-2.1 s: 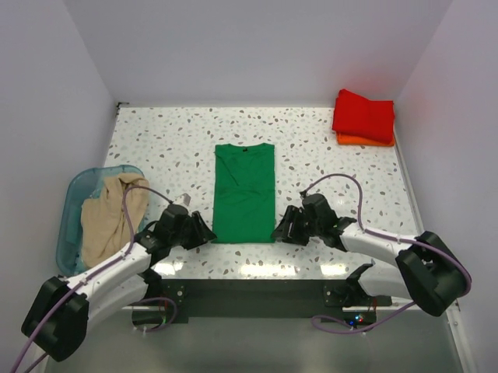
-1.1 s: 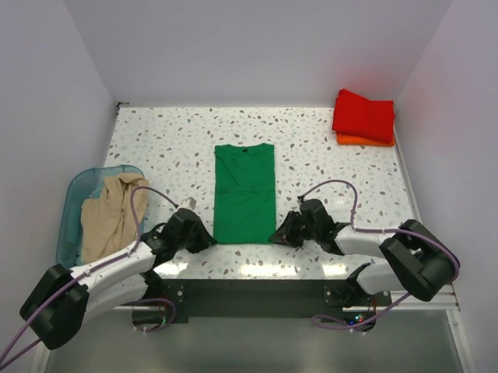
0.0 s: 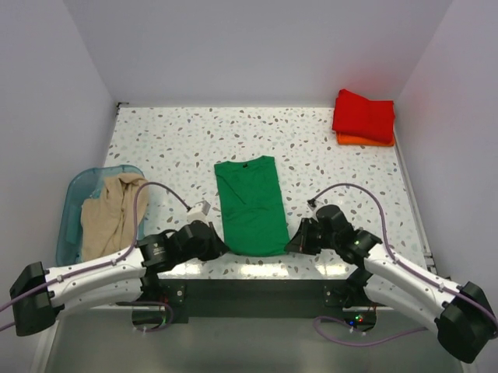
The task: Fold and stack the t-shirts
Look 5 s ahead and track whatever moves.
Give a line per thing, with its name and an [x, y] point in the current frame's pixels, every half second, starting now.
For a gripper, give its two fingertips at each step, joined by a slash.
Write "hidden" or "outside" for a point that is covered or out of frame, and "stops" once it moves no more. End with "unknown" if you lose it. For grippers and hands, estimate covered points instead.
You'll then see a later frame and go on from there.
green t-shirt: [251, 207] [250, 194] [249, 182] [247, 170] [247, 169] [247, 170] [249, 171] [248, 187] [249, 193] stops
robot's left gripper: [228, 248]/[228, 248] [226, 207]/[226, 207] [223, 166]/[223, 166] [213, 157]/[213, 157] [206, 154]/[213, 150] [214, 141]/[217, 139] [239, 173]/[239, 173] [239, 189]/[239, 189] [242, 186]/[242, 186] [251, 206]/[251, 206] [253, 206]/[253, 206]
robot's right gripper: [286, 249]/[286, 249] [275, 209]/[275, 209] [270, 164]/[271, 164] [258, 141]/[259, 141] [252, 137]/[261, 142] [263, 132]/[274, 136] [259, 175]/[266, 177] [256, 197]/[263, 198] [260, 181]/[267, 183] [259, 175]/[262, 177] [272, 161]/[276, 166]

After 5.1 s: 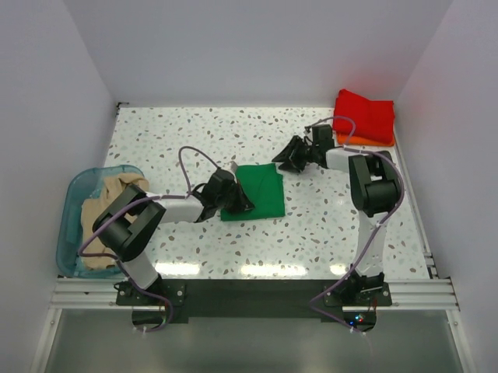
green t-shirt: [252, 192] [252, 192] [253, 190] [257, 184] [294, 146] [317, 117] [331, 107] [338, 105] [350, 99] [356, 106] [361, 115]
robot's left gripper: [253, 206]/[253, 206] [249, 192]/[249, 192] [237, 184]/[237, 184] [230, 186]/[230, 186] [217, 188]/[217, 188] [215, 195]/[215, 195] [215, 198]/[215, 198] stops
robot's right gripper: [273, 160]/[279, 166] [280, 177]/[294, 184] [267, 191]/[278, 193] [278, 180]/[279, 180] [314, 137]/[314, 137] [331, 109]/[331, 109] [344, 93]/[344, 93] [351, 92]/[351, 92] [365, 82]/[365, 82] [377, 94]/[377, 94] [373, 94]/[399, 96]

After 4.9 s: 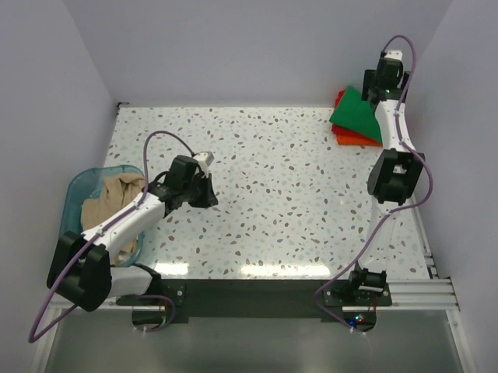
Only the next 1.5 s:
robot's left gripper: [217, 202]/[217, 202] [217, 202]/[217, 202] [216, 197]/[216, 197] [210, 192]/[210, 192]
robot's right gripper: [374, 94]/[399, 96] [366, 105]/[391, 109] [309, 127]/[335, 131] [294, 177]/[319, 178]

